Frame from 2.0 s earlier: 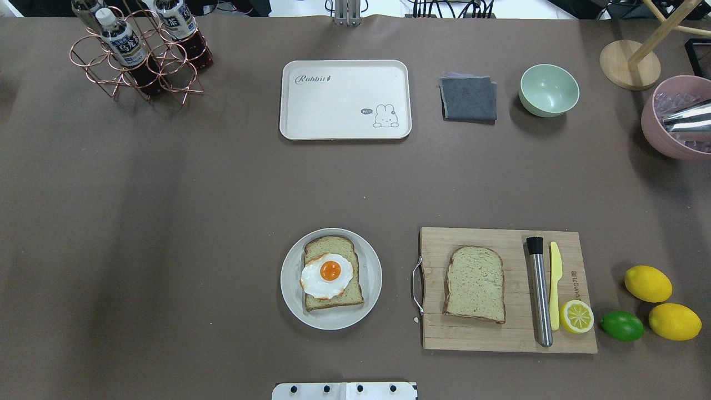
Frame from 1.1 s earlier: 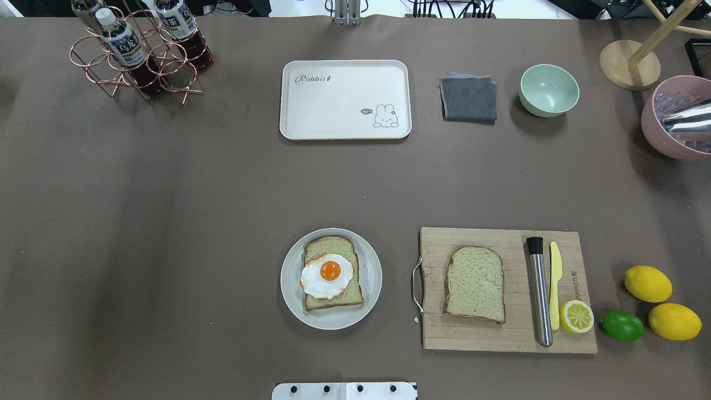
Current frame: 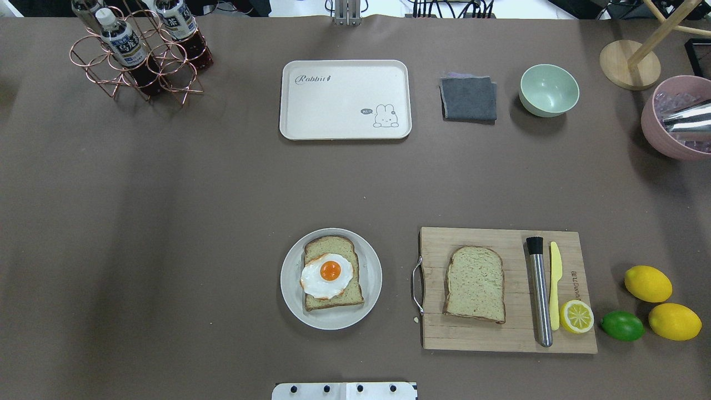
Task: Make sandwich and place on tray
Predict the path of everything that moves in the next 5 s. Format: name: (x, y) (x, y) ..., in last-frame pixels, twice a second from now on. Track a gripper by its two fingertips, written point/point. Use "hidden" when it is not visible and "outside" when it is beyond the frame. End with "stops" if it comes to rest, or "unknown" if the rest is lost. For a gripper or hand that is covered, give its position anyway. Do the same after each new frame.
robot's left gripper: outside outside outside outside outside outside outside outside outside (34, 134)/(71, 134) (75, 147)/(112, 146)
robot's right gripper: outside outside outside outside outside outside outside outside (685, 138)/outside (629, 133)/(667, 131) (555, 155)/(592, 158)

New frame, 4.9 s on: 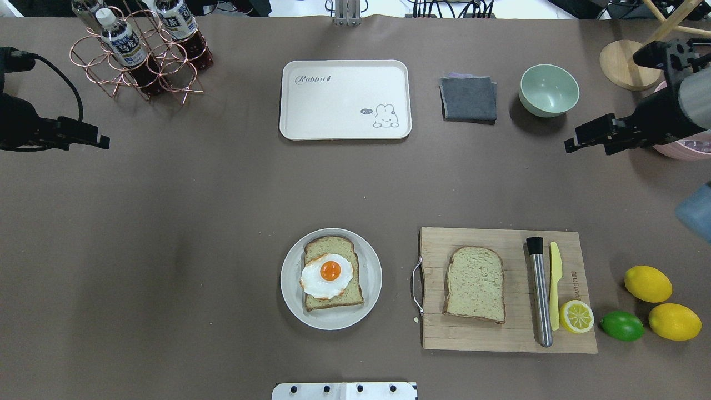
plain bread slice: (475, 284) (475, 284) (475, 284) (475, 284) (475, 284) (475, 284) (475, 284) (478, 284) (470, 284) (468, 279) (459, 263)
robot's left gripper: (69, 145)/(106, 144) (87, 150)/(124, 147) (95, 153)/(132, 149) (97, 153)/(134, 149) (100, 151)/(136, 148) stops
robot's right gripper: (569, 148)/(606, 150) (529, 185)/(565, 188) (496, 218)/(534, 221) (489, 247)/(522, 247) (485, 268)/(519, 266) (481, 280)/(515, 277) (479, 290)/(512, 287) (488, 294)/(508, 292) (492, 288)/(498, 287) (493, 278)/(494, 278) (488, 261)/(489, 261)

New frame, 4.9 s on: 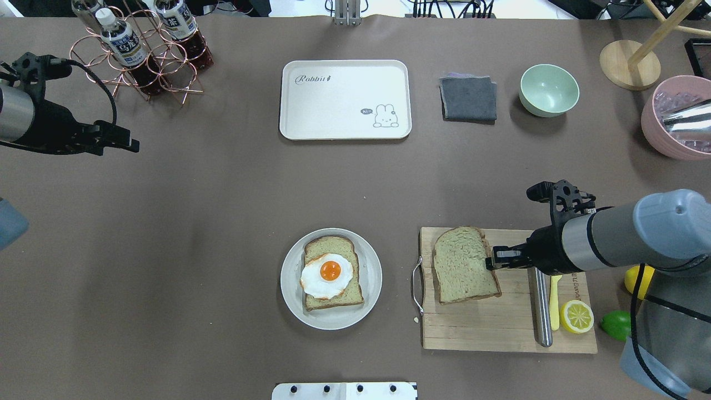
plain bread slice: (464, 266) (440, 252) (410, 245) (348, 269) (333, 267) (329, 261) (325, 258) (325, 266) (328, 271) stops
robot's right gripper: (488, 266)/(489, 266) (479, 244)/(480, 244) (438, 243)/(438, 243) (376, 270)/(377, 270) (359, 270)/(360, 270) (351, 261)/(352, 261) (349, 261)/(349, 261) (350, 271)/(351, 271) (352, 277)/(352, 277) (344, 269)/(361, 276) (347, 240)/(376, 254)

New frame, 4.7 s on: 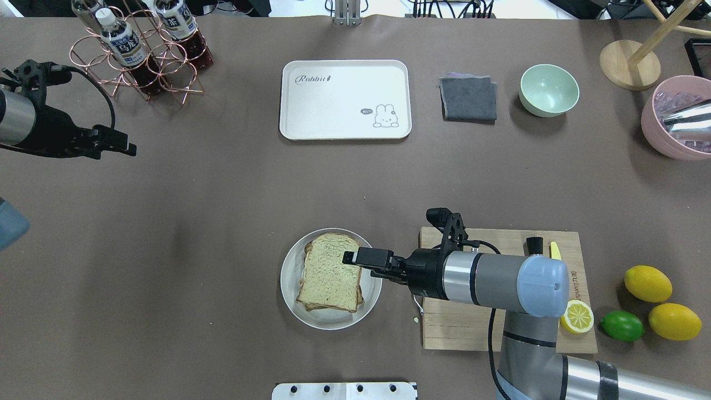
plain bread slice: (331, 272) (331, 272) (331, 272) (331, 272) (331, 272) (331, 272) (331, 272) (332, 272) (333, 266) (335, 244) (336, 208)
round white plate: (331, 279) (331, 279) (331, 279) (331, 279) (331, 279) (331, 279) (331, 279) (332, 279) (333, 275) (336, 256) (340, 230)
bread slice with fried egg: (332, 273) (332, 273) (332, 273) (332, 273) (332, 273) (332, 273) (332, 273) (333, 273) (335, 271) (338, 256) (342, 230)
robot's left gripper: (101, 154)/(134, 152) (104, 154)/(140, 148) (130, 167)/(164, 159) (176, 197)/(209, 187) (232, 237)/(265, 226) (268, 262)/(292, 255) (278, 269)/(295, 265) (283, 273)/(299, 269) (282, 273)/(294, 270) (290, 270)/(291, 270) (289, 257)/(290, 257)
robot's right gripper: (344, 258)/(368, 269) (362, 210)/(394, 228) (411, 166)/(444, 182) (469, 152)/(501, 168) (494, 153)/(525, 169) (503, 158)/(534, 174) stops

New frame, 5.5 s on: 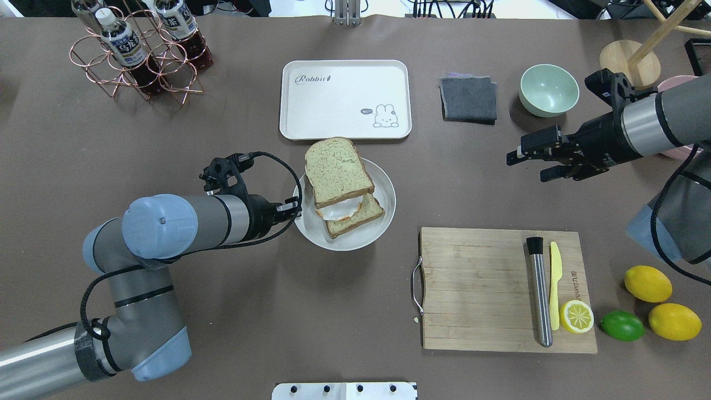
plain bread slice: (338, 172) (337, 123) (336, 82) stops
round white plate: (344, 203) (344, 152) (342, 109) (339, 102) stops
bread slice with fried egg: (345, 203) (346, 154) (345, 112) (342, 105) stops
robot's left gripper: (296, 214)/(297, 214) (301, 159)/(302, 158) (301, 120)/(302, 120) (300, 115)/(301, 115) (302, 114)/(303, 113) (298, 115)/(306, 111) (287, 113)/(315, 97) (280, 100)/(310, 82) (238, 102)/(273, 84) (155, 94)/(197, 84) (7, 88)/(55, 88)
robot's right gripper: (508, 162)/(539, 177) (508, 161)/(539, 177) (508, 161)/(539, 177) (508, 161)/(539, 177) (508, 161)/(539, 177) (507, 161)/(539, 176) (507, 161)/(538, 176) (507, 159)/(538, 174) (528, 143)/(559, 158) (561, 140)/(594, 151) (646, 147)/(683, 148)

